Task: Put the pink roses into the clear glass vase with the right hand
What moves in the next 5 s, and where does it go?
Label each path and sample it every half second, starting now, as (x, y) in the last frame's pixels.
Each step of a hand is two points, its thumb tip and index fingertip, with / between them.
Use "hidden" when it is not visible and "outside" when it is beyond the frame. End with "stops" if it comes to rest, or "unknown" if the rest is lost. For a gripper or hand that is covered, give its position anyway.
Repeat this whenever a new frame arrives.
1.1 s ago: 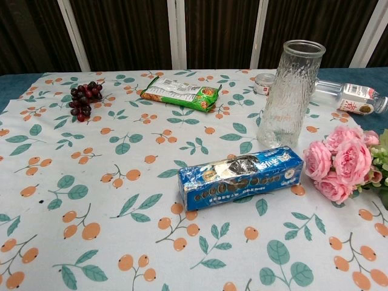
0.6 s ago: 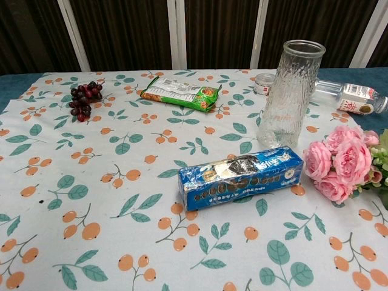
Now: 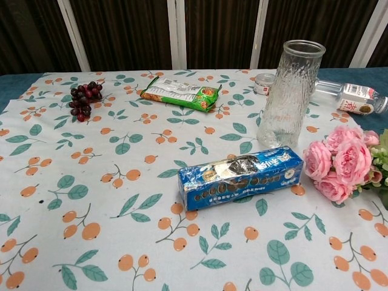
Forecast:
pink rose bouquet: (353, 164) (353, 164) (353, 166) (352, 164) (360, 105) (373, 32) hidden (330, 13) (311, 23) (322, 25) (318, 29)
robot hand with orange fingertips: outside (387, 165)/(361, 104) (351, 185)/(314, 124) (344, 182)/(316, 130) (346, 168)/(327, 125) outside outside outside outside outside outside

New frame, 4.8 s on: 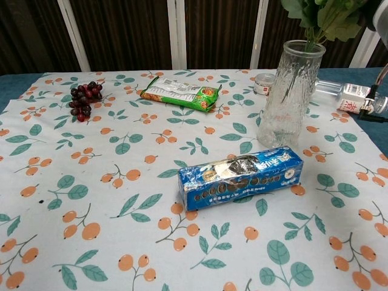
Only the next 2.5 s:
pink rose bouquet: (319, 27) (316, 32) (306, 36) stops
robot hand with orange fingertips: outside (336, 0)/(333, 0) (310, 5)/(315, 0) (324, 19)/(340, 6) (347, 47)/(364, 22) (370, 76)/(377, 39)

